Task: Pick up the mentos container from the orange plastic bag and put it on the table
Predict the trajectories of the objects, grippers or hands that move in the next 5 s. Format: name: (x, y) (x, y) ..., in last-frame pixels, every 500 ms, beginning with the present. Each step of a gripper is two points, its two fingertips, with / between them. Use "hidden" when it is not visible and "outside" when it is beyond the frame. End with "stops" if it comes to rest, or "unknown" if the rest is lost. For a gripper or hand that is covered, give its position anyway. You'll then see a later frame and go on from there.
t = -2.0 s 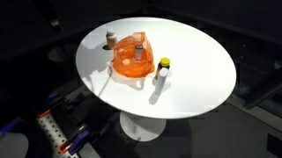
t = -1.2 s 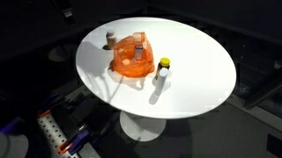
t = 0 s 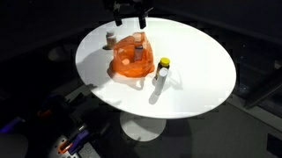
gripper: (143, 29)/(121, 26) (154, 32)/(131, 30) (154, 34)/(131, 32) (155, 44)/(134, 40) (148, 52)/(129, 47) (147, 53)/(128, 49) (148, 50)/(129, 49) (147, 47)/(129, 46) (145, 47)/(127, 46) (146, 48)/(130, 47) (147, 48)/(134, 47)

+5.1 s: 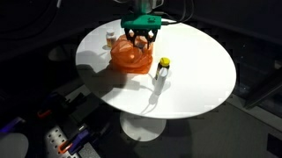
blue-gray mentos container: (140, 50) (139, 49) (137, 47) (132, 44) (129, 32) (115, 21) (101, 18) (94, 20) (93, 22) (95, 25) (99, 28)
gripper: (147, 48)/(135, 47) (144, 51)/(136, 49) (141, 49)/(133, 47) (135, 46)/(126, 44) (134, 32)/(125, 30) (119, 18)/(109, 17) (104, 16)/(94, 16) (98, 21)/(89, 20) (98, 21)/(89, 21) (98, 22)/(89, 23) (104, 26)/(96, 27)

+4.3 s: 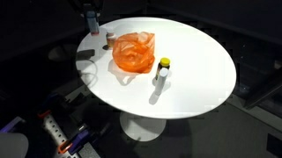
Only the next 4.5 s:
blue-gray mentos container: (93, 23) (98, 27) (100, 30) (102, 33) (103, 36) stops
gripper: (97, 22)/(88, 22) (102, 24)/(93, 25) (105, 28)/(97, 29) (106, 32)/(99, 33) (107, 34)/(97, 35) (109, 29)/(92, 30) (109, 21)/(92, 20) (104, 21)/(85, 16) (87, 19)/(69, 12) (71, 6)/(55, 2)

